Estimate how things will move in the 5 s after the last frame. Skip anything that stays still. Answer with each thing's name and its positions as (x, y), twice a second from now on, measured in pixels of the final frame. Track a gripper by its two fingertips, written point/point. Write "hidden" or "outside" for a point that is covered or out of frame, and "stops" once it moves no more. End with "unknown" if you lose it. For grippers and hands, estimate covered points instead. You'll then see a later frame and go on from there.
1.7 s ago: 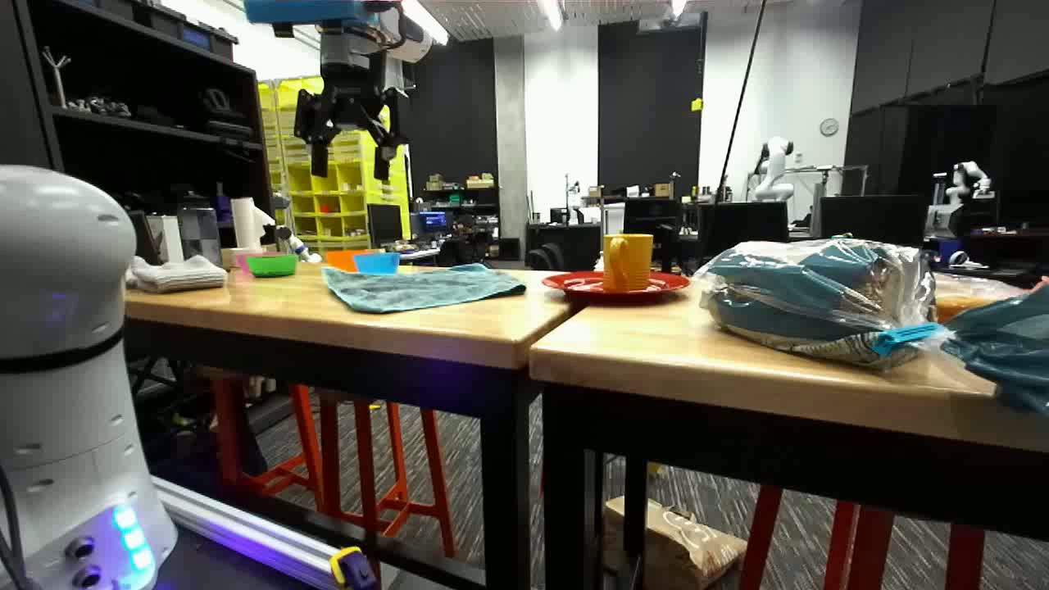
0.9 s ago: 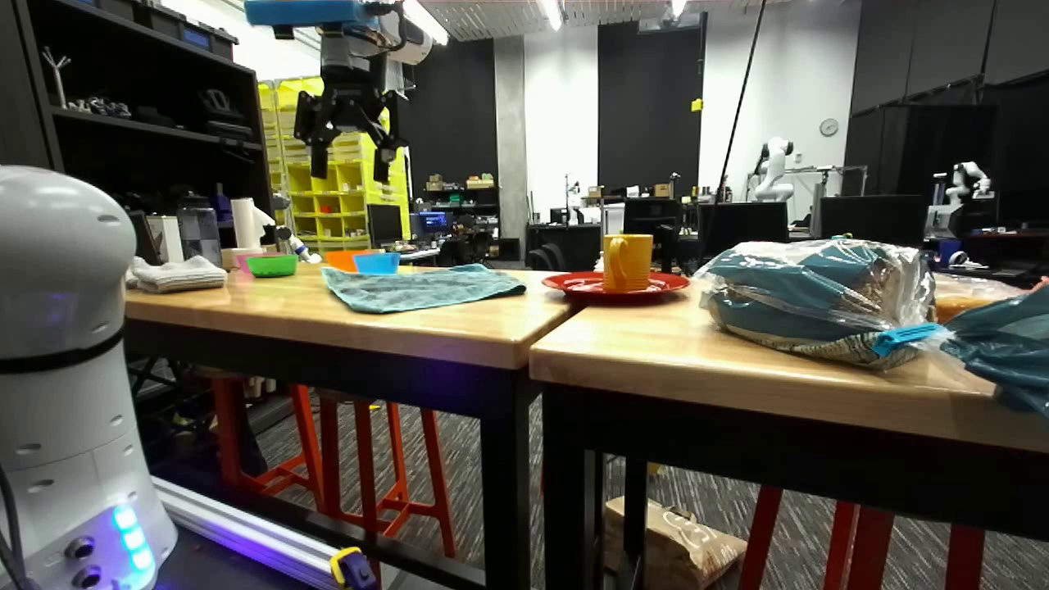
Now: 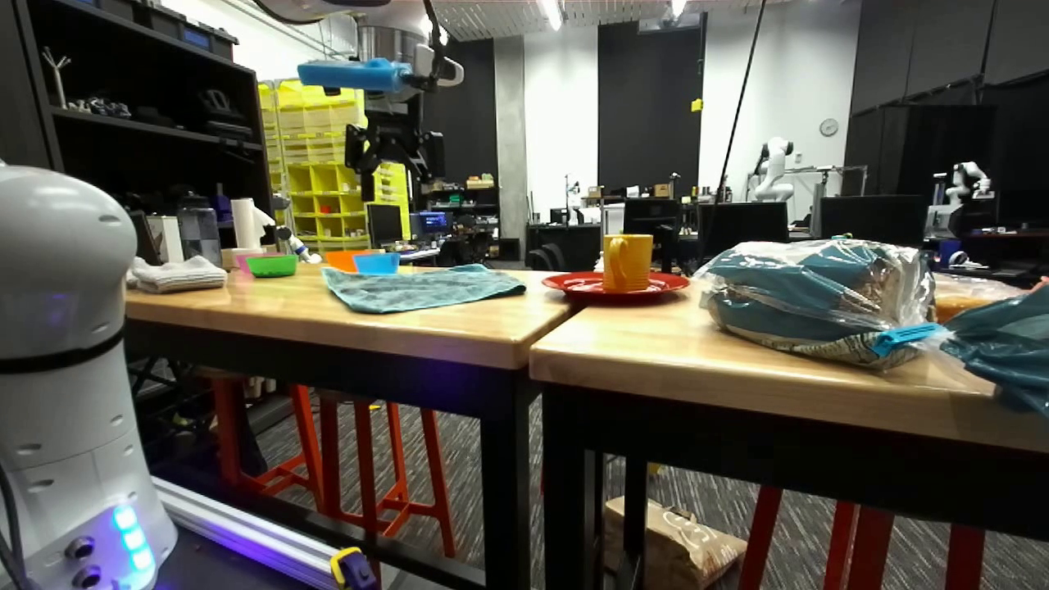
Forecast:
gripper: (420, 213)/(371, 205) (445, 237)/(399, 228) (469, 255)/(425, 248) (481, 268)/(439, 261) (495, 274)/(454, 266) (500, 276)/(459, 269) (501, 276)/(459, 269) (501, 276)/(459, 269) (501, 279)/(461, 271) (512, 286)/(474, 277) (520, 292)/(483, 280)

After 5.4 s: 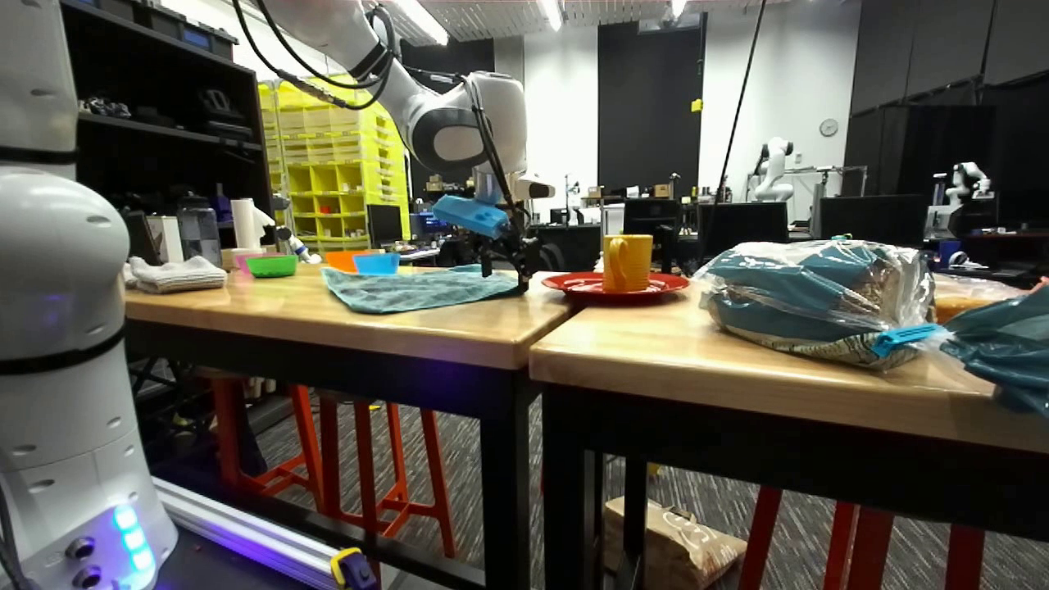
teal towel: (420, 288) (420, 288) (420, 288) (418, 287) (416, 285) (414, 280) (409, 278) (399, 279) (392, 281) (385, 283) (382, 284)
gripper: (522, 293)/(488, 279) (521, 295)/(491, 279) (513, 293)/(501, 285) (501, 288)/(500, 287) (481, 272)/(480, 272) (458, 251)/(456, 251) (421, 251)/(420, 251) (387, 245)/(386, 245) (353, 240)/(351, 240) (337, 248)/(326, 246) (353, 247)/(319, 242)

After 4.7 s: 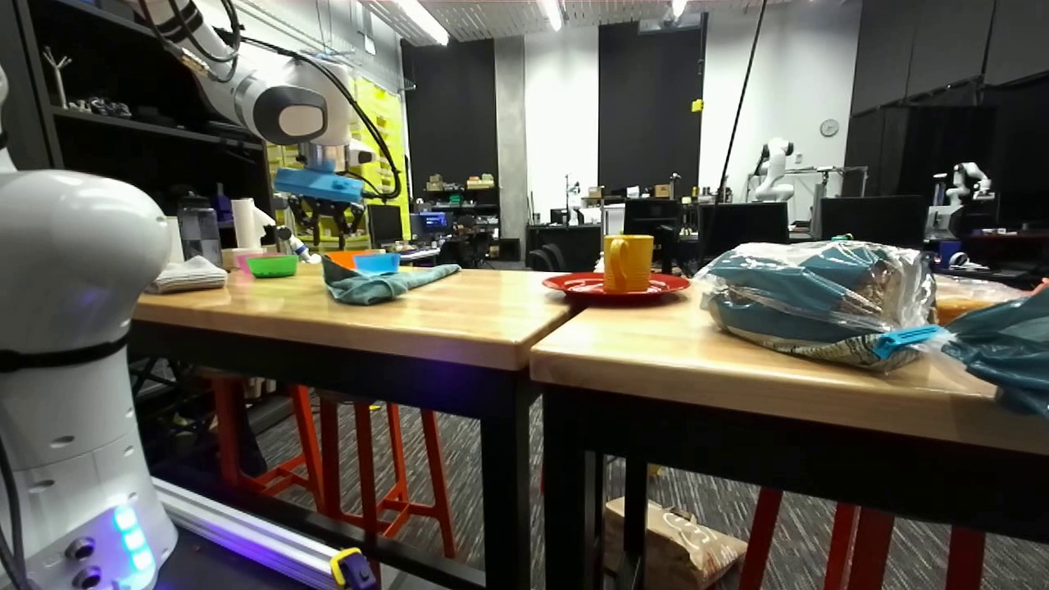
gripper: (340, 249)/(318, 246) (373, 243)/(330, 236) (389, 229)/(348, 214) (398, 234)/(364, 216) (397, 250)/(365, 231) (396, 250)/(365, 231) (400, 254)/(371, 235) (402, 267)/(375, 249) (386, 284)/(363, 262) (379, 287)/(360, 261) (374, 296)/(356, 271)

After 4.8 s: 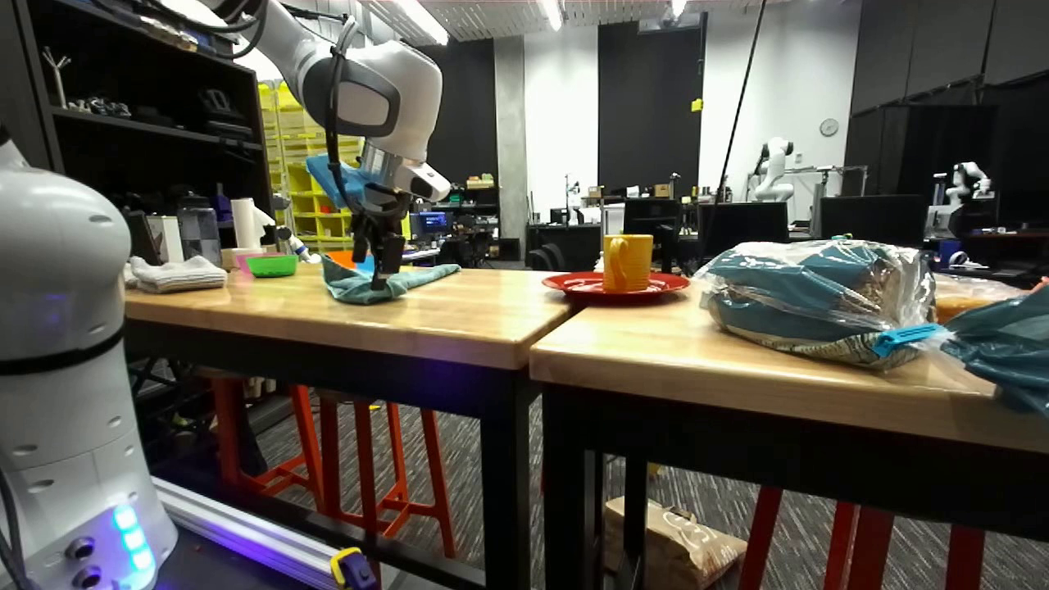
teal towel: (382, 284) (382, 284) (382, 283) (383, 281) (386, 279) (393, 272) (405, 264) (410, 260) (402, 261) (392, 262) (389, 262)
gripper: (376, 292)/(358, 266) (371, 302)/(354, 276) (362, 302)/(354, 290) (362, 296)/(362, 295) (387, 279)/(387, 279) (409, 255)/(409, 255) (435, 234)/(435, 234) (428, 215)/(428, 214) (377, 217)/(376, 217) (359, 217)/(358, 217) (366, 217)/(365, 217)

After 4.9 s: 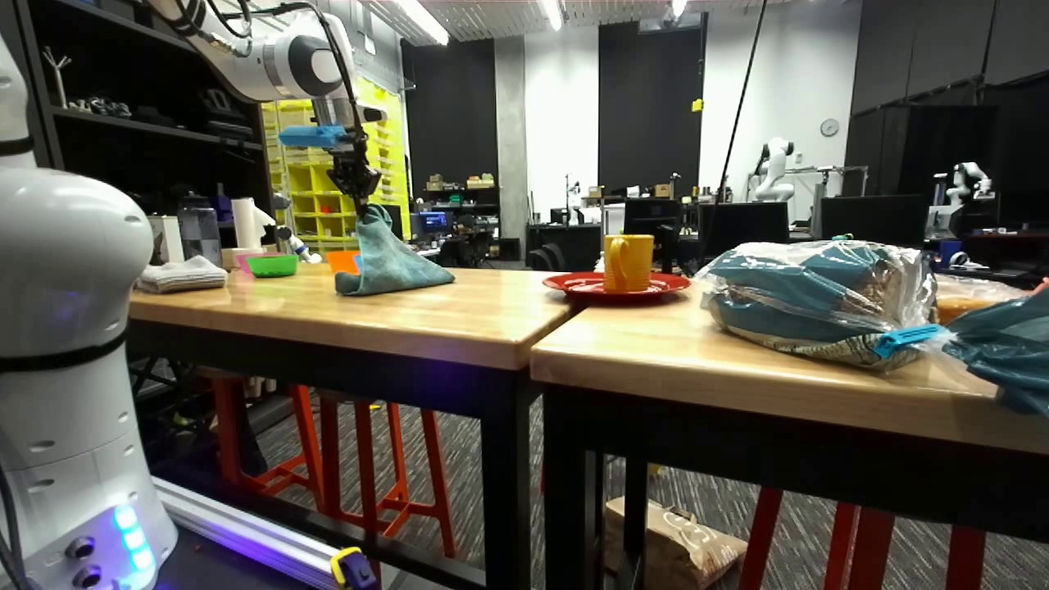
gripper: (364, 217)/(363, 217) (380, 219)/(379, 219) (388, 224)/(387, 224) (398, 227)/(398, 227) (403, 228)/(402, 228) (405, 225)/(405, 225) (410, 222)/(401, 224) (419, 215)/(399, 218) (425, 204)/(398, 207) stops

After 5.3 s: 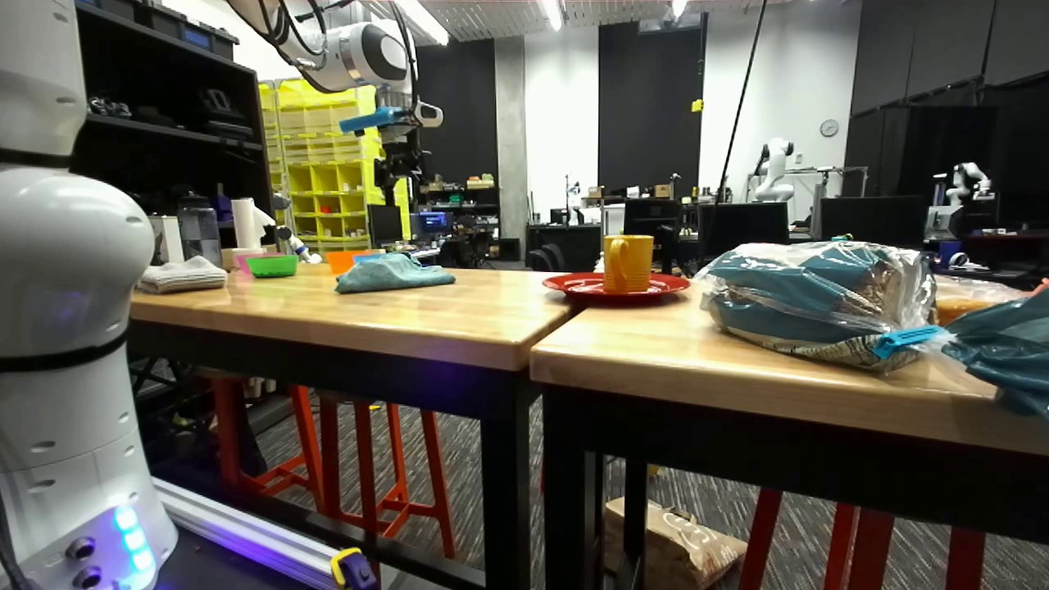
gripper: (421, 207)/(392, 209) (412, 219)/(384, 219) (407, 238)/(378, 237) (397, 262)/(379, 261) (381, 283)/(380, 283) (382, 289)/(382, 289) (388, 270)/(383, 269) (371, 268)/(345, 264) (375, 274)/(335, 268) (367, 289)/(349, 286) (372, 289)/(369, 288)

